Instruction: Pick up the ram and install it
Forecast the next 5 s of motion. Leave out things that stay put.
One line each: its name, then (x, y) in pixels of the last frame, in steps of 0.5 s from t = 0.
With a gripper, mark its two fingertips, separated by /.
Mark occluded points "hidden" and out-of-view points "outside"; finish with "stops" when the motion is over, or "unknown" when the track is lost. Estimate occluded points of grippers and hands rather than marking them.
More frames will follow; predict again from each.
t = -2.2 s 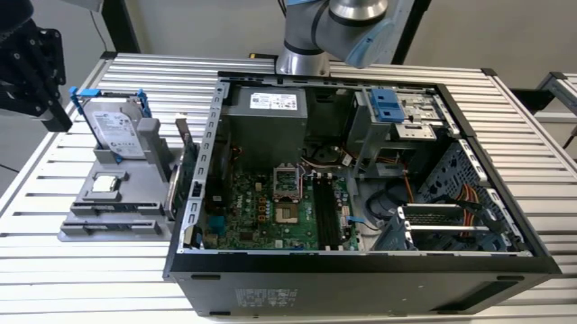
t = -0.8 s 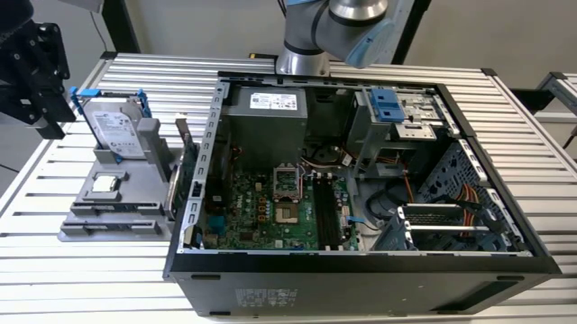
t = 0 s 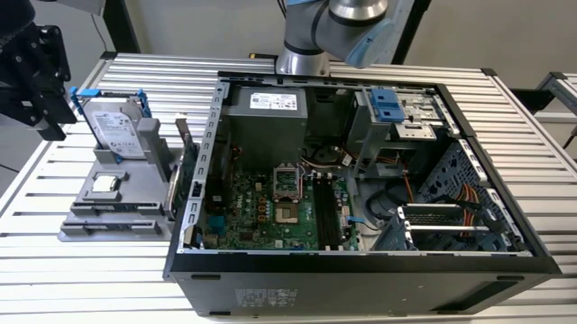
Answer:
gripper: (63, 130)/(63, 130) (63, 130)/(63, 130) (63, 130)/(63, 130) (73, 99)/(40, 149) (73, 99)/(40, 149) (74, 100)/(41, 150) (74, 100)/(41, 151) (74, 101)/(42, 151) (75, 102)/(42, 152) stops

